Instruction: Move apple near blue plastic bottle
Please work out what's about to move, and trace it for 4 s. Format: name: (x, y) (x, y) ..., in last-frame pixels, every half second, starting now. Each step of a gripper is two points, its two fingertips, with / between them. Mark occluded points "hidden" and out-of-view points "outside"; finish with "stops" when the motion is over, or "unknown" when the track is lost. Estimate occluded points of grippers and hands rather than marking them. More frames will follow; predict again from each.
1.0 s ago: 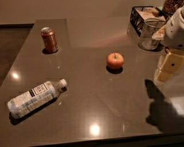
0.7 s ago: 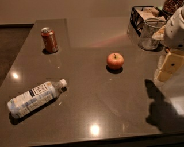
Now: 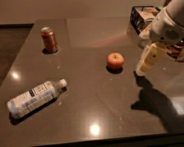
red apple: (115, 61) (115, 61) (115, 61) (115, 62) (114, 64) (115, 64) (112, 69) (105, 77) (91, 88)
robot gripper: (139, 74)/(140, 36) (123, 72)/(130, 39) (107, 70)/(120, 42) (106, 72)/(116, 50) (106, 70)/(112, 54) (106, 67)/(111, 55) (104, 72)/(108, 58) (97, 77)/(100, 64) (83, 81)/(83, 75)

